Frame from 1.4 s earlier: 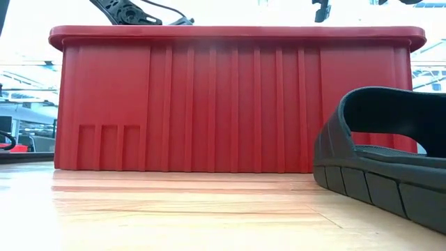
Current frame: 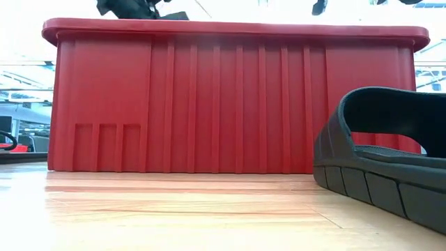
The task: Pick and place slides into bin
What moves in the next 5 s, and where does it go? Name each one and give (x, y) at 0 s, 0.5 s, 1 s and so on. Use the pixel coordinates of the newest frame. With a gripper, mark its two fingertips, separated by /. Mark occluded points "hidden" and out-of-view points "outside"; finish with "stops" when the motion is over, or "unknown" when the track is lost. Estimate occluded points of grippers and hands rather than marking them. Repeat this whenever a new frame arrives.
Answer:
black slide sandal: (394, 159) (394, 159) (394, 159) (394, 159) (394, 159) (394, 159) (394, 159) (394, 159) (391, 160) (378, 166) (360, 143)
left gripper: (157, 38)/(190, 31) outside outside outside outside outside outside outside (369, 84)/(414, 66) (348, 107)/(374, 105) (327, 112)/(344, 116)

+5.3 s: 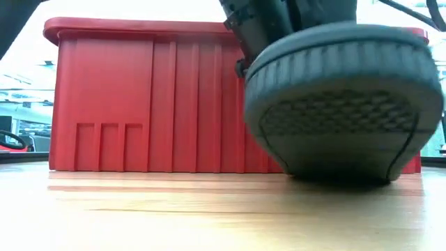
black slide sandal: (343, 103) (372, 91) (389, 84) hidden hidden hidden hidden hidden hidden (226, 14) (232, 20)
left gripper: (314, 98)/(334, 98) (338, 103)/(356, 98) (352, 106)/(369, 99) outside outside outside outside outside outside outside (223, 45)/(235, 45)

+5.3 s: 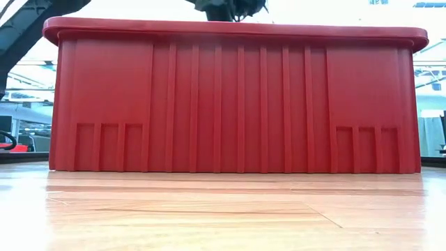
left gripper: (223, 59)/(236, 59) outside outside outside outside outside outside outside outside outside (206, 57)/(240, 53)

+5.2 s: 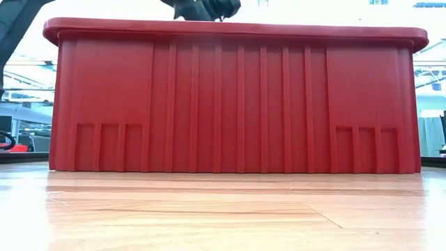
left gripper: (206, 57)/(240, 53) (212, 32)/(254, 27) (206, 14)/(250, 15) outside outside outside outside outside outside outside outside

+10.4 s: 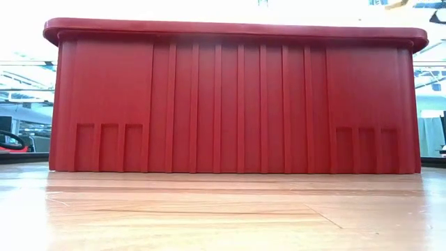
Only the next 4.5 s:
black slide sandal: hidden (333, 33) hidden (236, 7) hidden hidden hidden hidden hidden hidden
right gripper: outside outside outside outside outside (263, 70)/(275, 71) (246, 80)/(257, 80) (241, 95)/(253, 95) (239, 98)/(253, 98) (236, 98)/(258, 98)

